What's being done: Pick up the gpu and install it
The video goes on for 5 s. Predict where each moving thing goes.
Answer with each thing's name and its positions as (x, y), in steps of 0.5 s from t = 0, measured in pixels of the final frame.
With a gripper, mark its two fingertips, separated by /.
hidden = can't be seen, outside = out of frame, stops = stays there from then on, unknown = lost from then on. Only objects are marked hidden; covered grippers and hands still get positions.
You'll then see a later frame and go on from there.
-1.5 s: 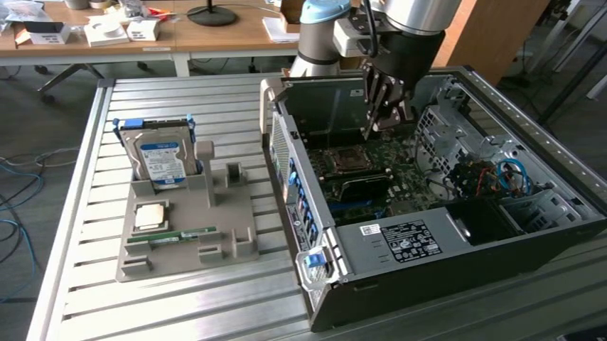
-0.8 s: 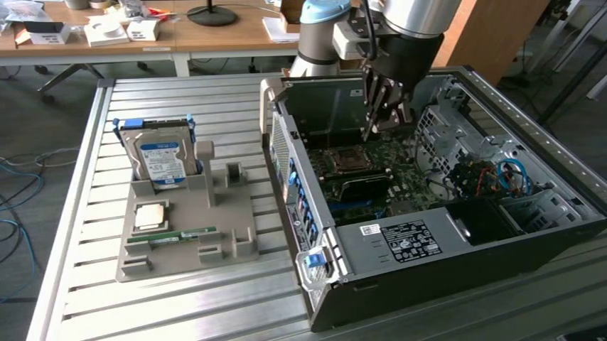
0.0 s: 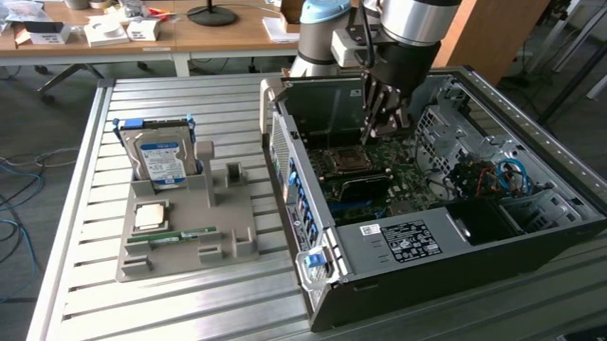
gripper: (363, 145)/(362, 142) (361, 150)/(360, 147) (361, 151)/(360, 148) (359, 153)/(358, 150) (358, 154)/(357, 152) (356, 156)/(355, 153) (355, 159)/(354, 156) (354, 161)/(353, 159) (353, 163)/(352, 160) stops

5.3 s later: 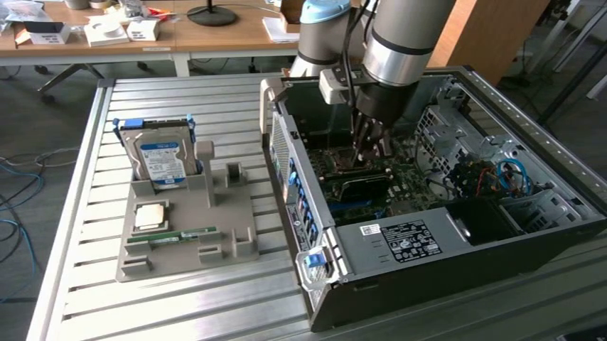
gripper: (352, 168)/(351, 165) (351, 169)/(350, 166) (350, 170)/(349, 167) (350, 171)/(349, 169) (349, 172)/(348, 170) (348, 174)/(347, 171) (347, 176)/(346, 173) stops

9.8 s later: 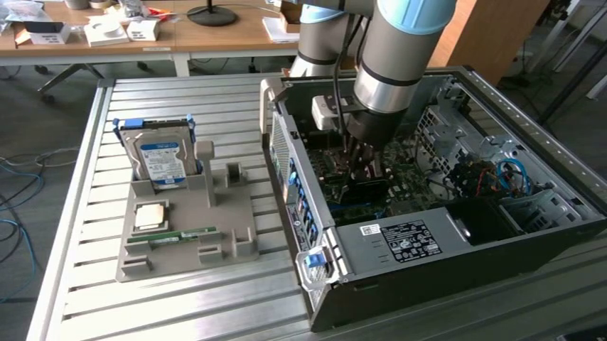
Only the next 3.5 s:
gripper: (346, 185)/(345, 182) (346, 185)/(345, 182) (346, 185)/(345, 182) (346, 185)/(345, 182) (347, 180)/(346, 177) (349, 174)/(348, 171) (351, 167)/(350, 164) (353, 160)/(352, 158)

